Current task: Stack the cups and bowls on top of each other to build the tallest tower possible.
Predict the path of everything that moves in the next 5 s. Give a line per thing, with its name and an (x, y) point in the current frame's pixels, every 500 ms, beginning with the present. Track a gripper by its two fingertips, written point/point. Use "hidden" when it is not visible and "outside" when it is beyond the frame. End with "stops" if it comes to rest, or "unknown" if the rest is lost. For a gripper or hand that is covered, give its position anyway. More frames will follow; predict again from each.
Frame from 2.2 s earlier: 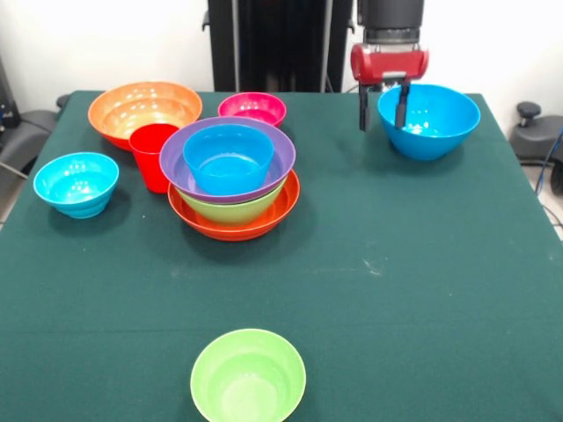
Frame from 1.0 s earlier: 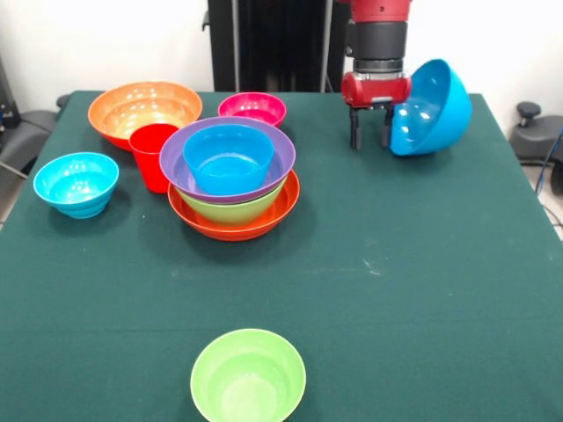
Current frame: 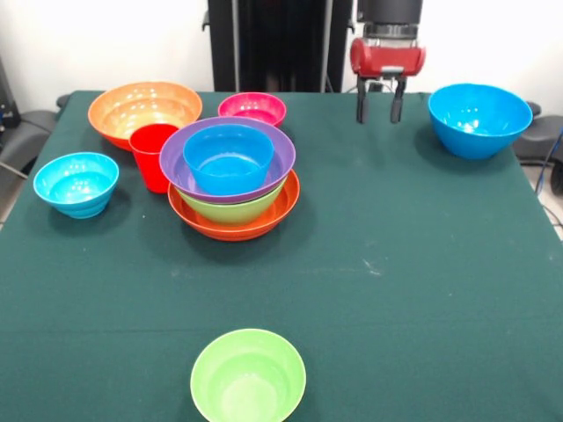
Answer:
robot gripper: (362, 122)/(395, 122) (373, 98)/(409, 99) (400, 93)/(436, 93) (413, 96)/(445, 95) (392, 128)/(425, 129) (377, 141)/(409, 144) (378, 120)/(412, 123) (381, 92)/(419, 95) (411, 76)/(448, 79) (428, 89)/(461, 91) (415, 130)/(443, 132)

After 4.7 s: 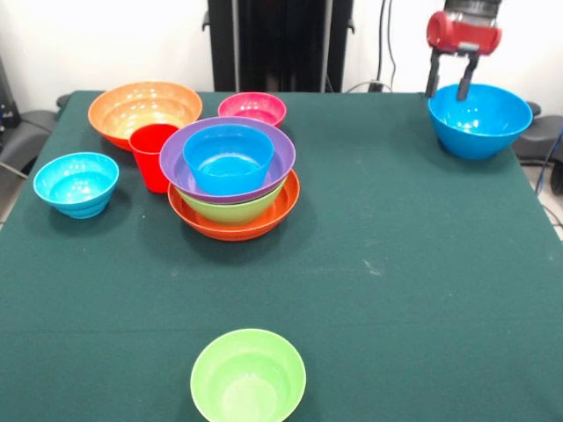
large blue bowl: (479, 120) (467, 115) (464, 123) (460, 136) (422, 154) (401, 152) (412, 124) (399, 81) (372, 64) (319, 74) (305, 81)
robot gripper: (429, 97)/(461, 99) (410, 143)/(435, 144) (406, 149)/(426, 153) (403, 146)/(418, 148) (375, 133)/(389, 134) (359, 124)/(373, 125) (365, 94)/(379, 94) (345, 49)/(360, 49) (310, 30)/(327, 30) (257, 41)/(273, 41) (246, 53)/(261, 52)

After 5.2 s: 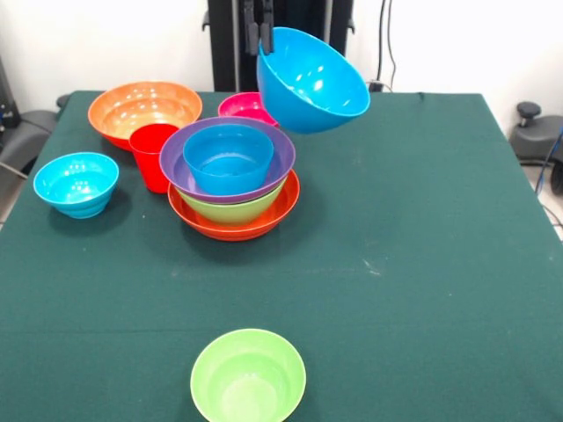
large blue bowl: (311, 81) (296, 76) (286, 50) (294, 56) (288, 82) (269, 91) (254, 101) (231, 124) (226, 129) stops
robot gripper: (252, 55)/(267, 54) (232, 47)/(249, 47) (220, 23)/(237, 21) (227, 30)/(244, 28) (220, 58)/(236, 55) (202, 70)/(217, 68) (186, 81)/(205, 79) (173, 88)/(215, 83) (201, 87)/(249, 81) (254, 88)/(300, 82) (328, 98)/(370, 92)

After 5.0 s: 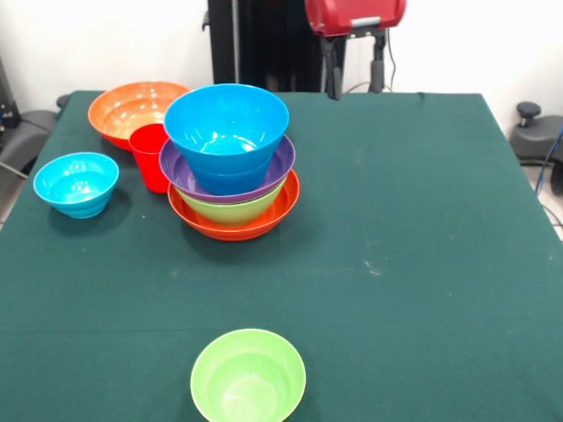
large blue bowl: (226, 129) (226, 129) (226, 129) (226, 129) (226, 129) (231, 129) (239, 127) stops
small blue bowl: (229, 159) (229, 159) (229, 159) (229, 159) (229, 159) (233, 159) (240, 158) stops
robot gripper: (334, 99)/(376, 93) (335, 97)/(377, 92) (304, 94)/(348, 92) (232, 88)/(278, 87) (133, 87)/(178, 85) (142, 121)/(185, 114) (180, 154)/(221, 144) (179, 156)/(221, 147) (166, 143)/(211, 135) (153, 118)/(200, 111) (116, 106)/(162, 97)

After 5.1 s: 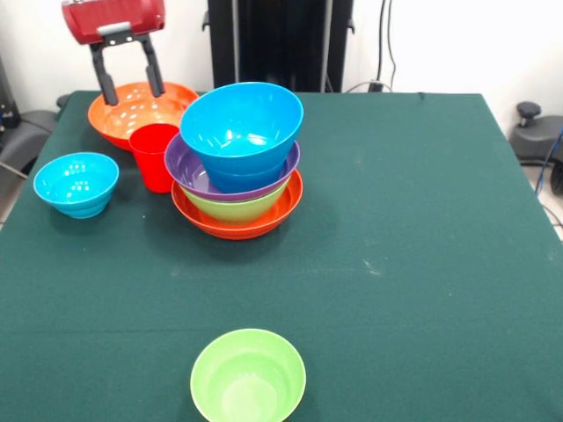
robot gripper: (112, 105)/(158, 96) (107, 111)/(151, 102) (139, 144)/(181, 133) (160, 161)/(199, 148) (163, 164)/(201, 152) (128, 118)/(169, 109) (46, 56)/(93, 53) (52, 67)/(104, 67) (93, 117)/(141, 113) (66, 110)/(111, 105) (62, 114)/(106, 108)

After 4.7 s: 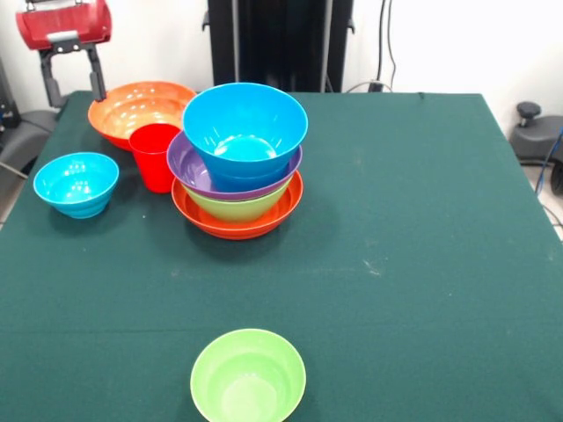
robot gripper: (56, 106)/(100, 100) (65, 117)/(109, 110) (76, 112)/(121, 105) (91, 106)/(135, 101) (110, 110)/(152, 105) (118, 116)/(157, 111) (127, 144)/(166, 138) (133, 165)/(169, 159) (141, 167)/(162, 163) stops

